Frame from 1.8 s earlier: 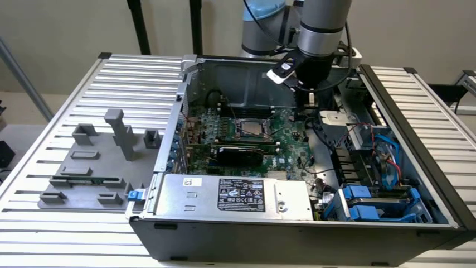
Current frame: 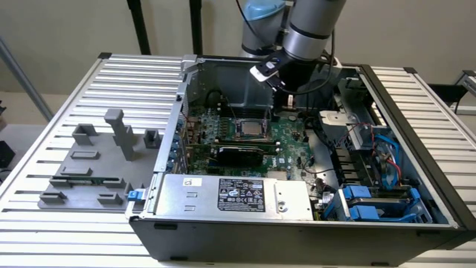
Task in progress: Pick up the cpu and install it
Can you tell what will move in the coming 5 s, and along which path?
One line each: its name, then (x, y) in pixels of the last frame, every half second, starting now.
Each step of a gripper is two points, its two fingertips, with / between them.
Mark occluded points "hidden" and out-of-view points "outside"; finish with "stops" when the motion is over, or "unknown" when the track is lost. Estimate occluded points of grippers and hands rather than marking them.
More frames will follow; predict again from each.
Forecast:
metal CPU socket load plate: (266, 124) (264, 124) (261, 124) (259, 124) (256, 124) (254, 125) (253, 127) stops
gripper: (275, 121)/(275, 121) (269, 120)/(269, 120) (263, 120)/(263, 120) (256, 120)/(256, 120) (248, 120)/(248, 120) (240, 122)/(240, 122) (240, 124)/(240, 124) (239, 126)/(239, 126) stops

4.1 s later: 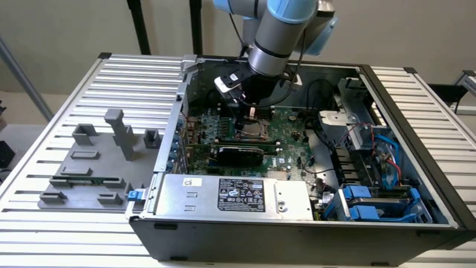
gripper: (239, 128)/(239, 128) (239, 129)/(239, 129) (238, 130)/(238, 129) (238, 126)/(238, 126) (233, 124)/(233, 124) (226, 123)/(226, 123) (226, 123)/(226, 123) (226, 123)/(226, 123) (226, 123)/(226, 123) (226, 122)/(226, 122) (226, 118)/(226, 118)

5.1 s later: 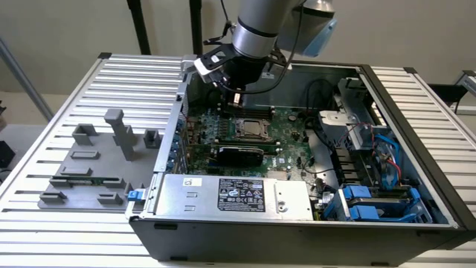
gripper: (226, 118)/(226, 117) (225, 116)/(225, 116) (224, 116)/(224, 115) (225, 116)/(225, 116) (224, 116)/(224, 116) (222, 113)/(222, 113) (221, 110)/(221, 110) (220, 107)/(220, 107) (220, 105)/(220, 105) stops

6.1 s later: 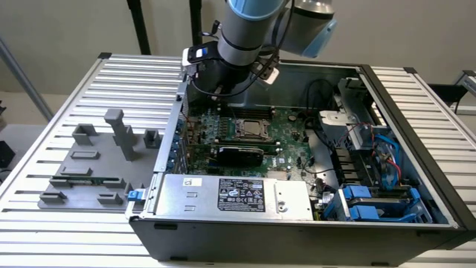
thin metal socket lever: (231, 108) (232, 107) (234, 107) (238, 107) (245, 109) (247, 110) stops
gripper: (221, 102)/(222, 102) (222, 101)/(223, 100) (224, 100)/(225, 100) (229, 100)/(229, 100) (236, 100)/(236, 100) (243, 101)/(243, 101) (243, 104)/(243, 104) (243, 107)/(243, 107) (241, 109)/(241, 109) (240, 112)/(240, 112) (240, 114)/(240, 114)

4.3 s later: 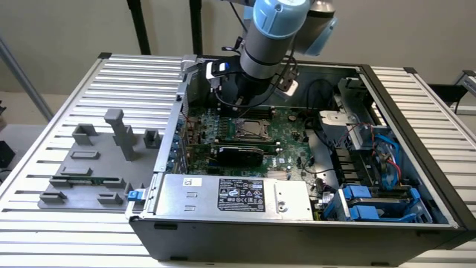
gripper: (240, 111)/(240, 111) (240, 113)/(240, 113) (240, 114)/(240, 114) (240, 114)/(240, 114) (240, 114)/(240, 114) (241, 115)/(241, 115) (243, 115)/(243, 115) (246, 116)/(246, 115) stops

